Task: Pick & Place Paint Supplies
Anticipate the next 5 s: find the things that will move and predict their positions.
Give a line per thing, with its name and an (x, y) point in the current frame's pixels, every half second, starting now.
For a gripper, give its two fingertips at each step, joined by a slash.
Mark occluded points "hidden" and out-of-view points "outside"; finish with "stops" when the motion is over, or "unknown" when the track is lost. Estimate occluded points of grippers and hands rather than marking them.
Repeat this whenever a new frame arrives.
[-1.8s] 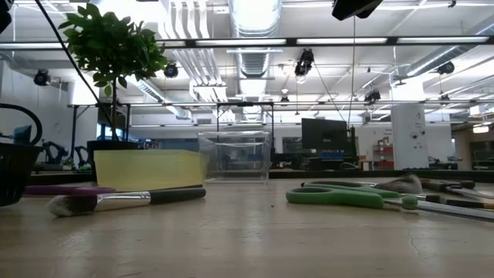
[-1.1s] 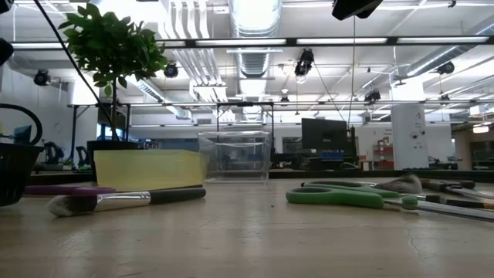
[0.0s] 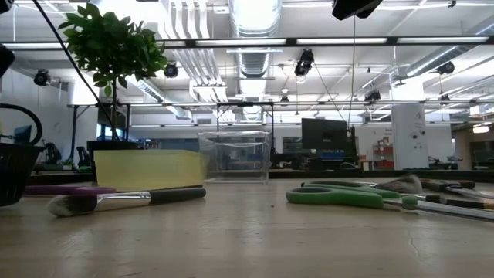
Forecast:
robot's left gripper: outside outside (41, 9)/outside (153, 55)/(141, 47) (148, 104)/(129, 99) (125, 151)/(97, 152) (131, 170)/(106, 174) (127, 182)/(102, 187) (128, 182)/(98, 187) (123, 190)/(87, 197) (119, 200)/(96, 205)
robot's right gripper: outside/(339, 18) outside/(337, 17) outside/(335, 17) outside/(330, 19) outside/(334, 25) outside/(344, 14) outside/(348, 10) stops

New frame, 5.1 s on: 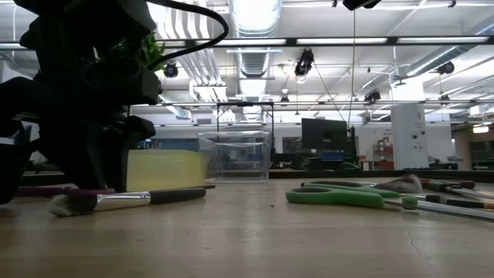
purple scissors: (62, 192) (63, 191) (107, 151) (158, 70) (164, 100) (166, 123) hidden hidden hidden hidden hidden
thin black-handled paintbrush: (152, 192) (156, 192) (162, 195) stops
robot's left gripper: (118, 200)/(99, 205) (125, 197)/(107, 202) (170, 144)/(157, 149) (203, 42)/(208, 42) (188, 78)/(196, 78) (180, 106)/(189, 105) (180, 113)/(191, 111) (190, 106)/(209, 97) (211, 81)/(225, 67) (232, 13)/outside outside
robot's right gripper: outside/(350, 9) outside/(350, 9) outside/(350, 10) outside/(351, 11) outside/(360, 11) outside/(364, 16) outside/(365, 18) outside/(368, 25) outside/(375, 43) (431, 47)/(374, 95) (339, 111)/(336, 132)

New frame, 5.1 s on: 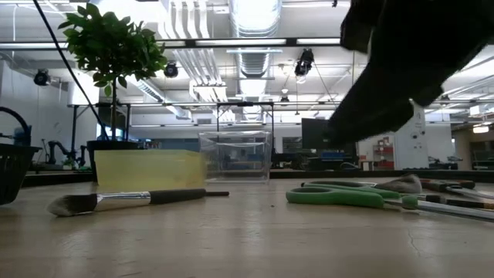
green scissors: (370, 198) (367, 199) (363, 200) (371, 198) (369, 195) (359, 191) (357, 197) stops
robot's right gripper: (328, 129)/(329, 147) (300, 186)/(316, 184) (307, 187)/(323, 183) (324, 200)/(336, 195) (333, 201)/(337, 197) (329, 191)/(331, 187) (319, 169)/(319, 167) (293, 166)/(295, 165) (298, 176)/(303, 173) (302, 189)/(308, 186) (302, 192)/(307, 189)

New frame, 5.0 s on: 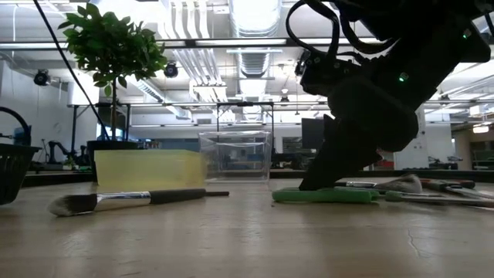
green scissors: (358, 196) (375, 196) (383, 196) (379, 195) (372, 185) (359, 126) (351, 47) (277, 81) (194, 146) (116, 216) (100, 230)
thick black-handled paintbrush: (127, 200) (127, 200) (127, 200) (127, 200) (127, 200) (127, 200) (127, 200) (127, 200) (125, 198) (120, 195) (119, 194)
robot's left gripper: outside outside outside outside outside outside outside outside (218, 8)/(226, 13) (223, 10)/(222, 11) (177, 19)/outside
robot's right gripper: (302, 192)/(307, 189) (334, 217)/(334, 212) (347, 224)/(335, 216) (338, 219)/(335, 216) (326, 199)/(323, 198) (312, 109)/(308, 111) outside outside outside outside outside

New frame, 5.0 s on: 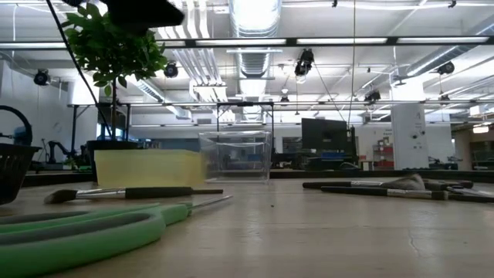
green scissors: (100, 230) (100, 230) (100, 230) (100, 230) (101, 231) (103, 234) (103, 224) (102, 214) (108, 197) (146, 140) (152, 103)
robot's left gripper: (183, 18)/outside (204, 118)/(193, 89) (169, 164)/(189, 143) (186, 158)/(209, 134) (175, 221)/(200, 209) (160, 238)/(182, 239) (158, 255)/(182, 258) (168, 251)/(172, 253) (197, 196)/(199, 197) (217, 136)/(217, 136) (191, 87)/(191, 87)

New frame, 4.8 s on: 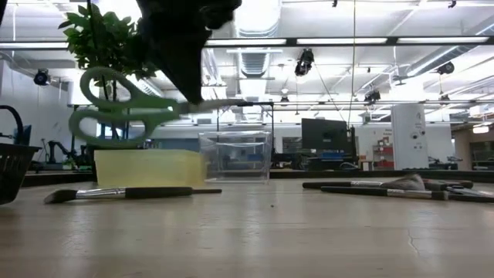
green scissors: (144, 107) (168, 93) (173, 121) hidden hidden hidden hidden hidden hidden hidden hidden
black and orange scissors: (454, 188) (454, 188) (454, 188) (454, 188) (454, 188) (454, 188) (454, 188) (454, 188) (454, 188) (445, 188) (437, 189)
robot's left gripper: (198, 103)/(198, 103) (193, 85)/(193, 85) (191, 112)/(191, 112) (176, 137)/(176, 138) (175, 126)/(187, 133) (190, 62)/(200, 60) outside outside outside outside outside
robot's right gripper: outside outside outside outside outside outside (422, 56)/(422, 56) (475, 138)/(448, 130) (488, 173)/(449, 165) (462, 196)/(436, 189) (442, 194)/(418, 186)

